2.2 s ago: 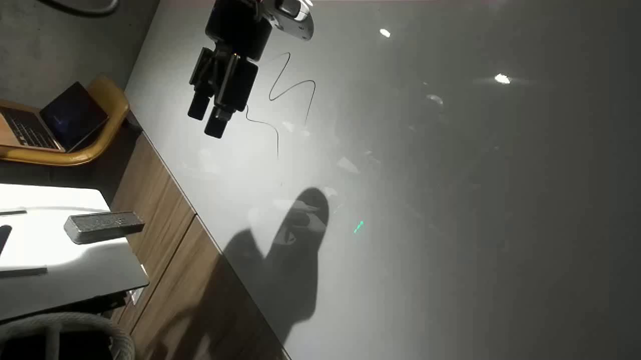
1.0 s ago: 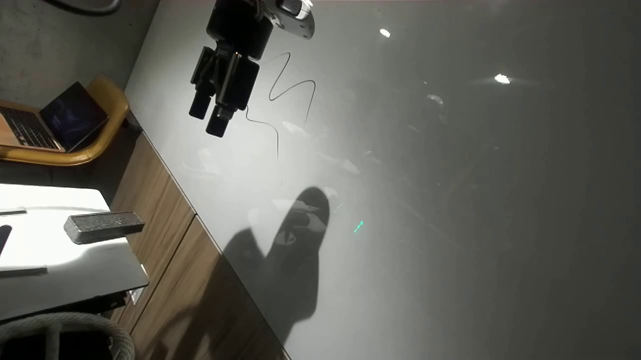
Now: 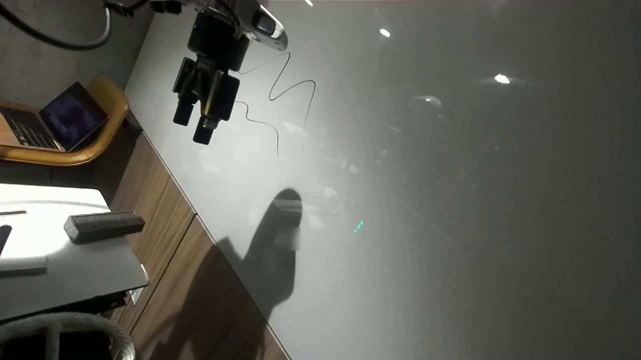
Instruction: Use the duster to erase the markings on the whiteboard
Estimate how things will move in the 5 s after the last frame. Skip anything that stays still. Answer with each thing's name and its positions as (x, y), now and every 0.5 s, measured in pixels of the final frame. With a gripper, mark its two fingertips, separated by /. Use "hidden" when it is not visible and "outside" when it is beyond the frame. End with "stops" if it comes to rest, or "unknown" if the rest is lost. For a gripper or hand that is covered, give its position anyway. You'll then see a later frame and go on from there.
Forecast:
dark grey duster: (104, 226) (104, 226) (104, 226) (104, 226) (104, 226) (104, 226) (104, 226) (104, 226) (104, 226) (106, 225) (123, 197)
gripper: (201, 142)/(181, 126) (167, 159)/(144, 143) (148, 183)/(126, 163) (124, 206)/(104, 184) (108, 218)/(89, 194) (97, 230)/(79, 205) (100, 235)/(81, 210) (108, 232)/(88, 208) (106, 232)/(85, 208) (102, 233)/(90, 219) (115, 216)/(102, 203)

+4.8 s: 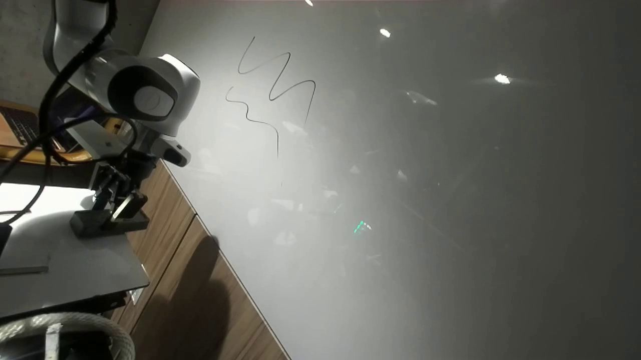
dark grey duster: (110, 222) (141, 160) (183, 83) (215, 44) (233, 39) (236, 44) (240, 50) (247, 59) (268, 69) (290, 78) (328, 95)
gripper: (107, 229)/(95, 216) (140, 170)/(125, 161) (188, 77)/(174, 76) (217, 42)/(204, 44) (241, 44)/(229, 46) (238, 51)/(227, 50) (243, 55)/(231, 55) (251, 67)/(240, 68) (267, 76)/(255, 77) (289, 83)/(277, 86) (332, 102)/(320, 106)

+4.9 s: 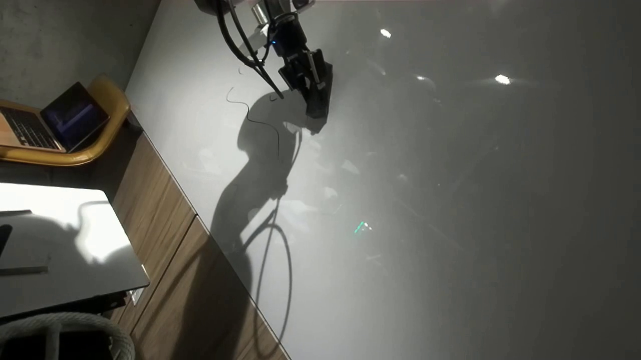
dark grey duster: (319, 91) (363, 111) (340, 101) (294, 72) (264, 43) (248, 40) (249, 41) (270, 50) (298, 63) (321, 98) (331, 123)
gripper: (325, 99)/(312, 102) (382, 125)/(366, 129) (345, 114)/(332, 116) (294, 76)/(282, 78) (270, 49)/(258, 52) (249, 44)/(237, 45) (253, 48)/(241, 49) (277, 54)/(264, 58) (308, 68)/(295, 73) (332, 104)/(317, 108) (345, 139)/(329, 140)

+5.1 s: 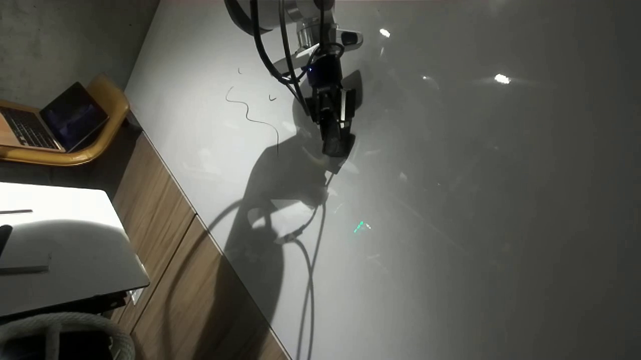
dark grey duster: (334, 129) (307, 116) (281, 102) (253, 92) (231, 87) (220, 85) (221, 86) (226, 95) (241, 112) (266, 132) (301, 166)
gripper: (344, 139)/(328, 140) (324, 130)/(309, 131) (293, 110)/(280, 111) (262, 98)/(249, 99) (239, 92)/(227, 92) (229, 91)/(216, 92) (230, 92)/(217, 93) (235, 101)/(222, 102) (249, 118)/(237, 120) (276, 138)/(263, 140) (312, 173)/(297, 174)

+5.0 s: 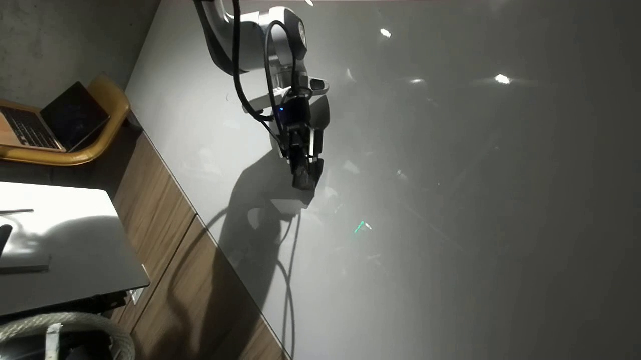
dark grey duster: (301, 166) (285, 155) (276, 134) (265, 107) (250, 87) (233, 83) (216, 92) (227, 90) (243, 101) (241, 141) (203, 169)
gripper: (312, 173)/(297, 174) (297, 166)/(283, 165) (285, 143)/(272, 142) (276, 113)/(263, 113) (264, 88)/(251, 88) (238, 91)/(225, 90) (225, 99)/(212, 99) (236, 95)/(223, 96) (257, 103)/(244, 105) (252, 148)/(238, 148) (207, 175)/(194, 173)

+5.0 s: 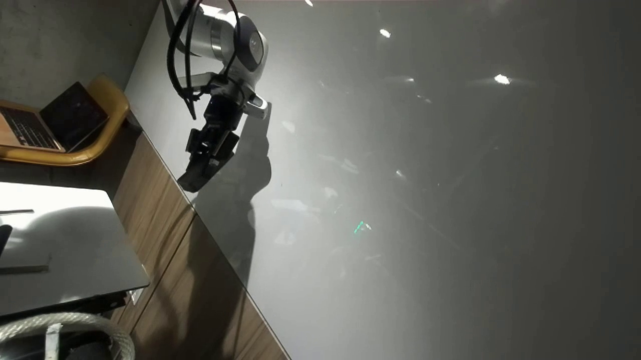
dark grey duster: (203, 169) (152, 191) (107, 212) (105, 218) (103, 221) stops
gripper: (207, 175)/(194, 173) (142, 202)/(132, 194) (101, 225)/(93, 213) (102, 232)/(94, 217) (96, 232)/(89, 217) (94, 234)/(85, 217) (104, 235)/(88, 207) (112, 231)/(95, 204) (131, 213)/(105, 194) (124, 226)/(96, 207) (120, 227)/(101, 213)

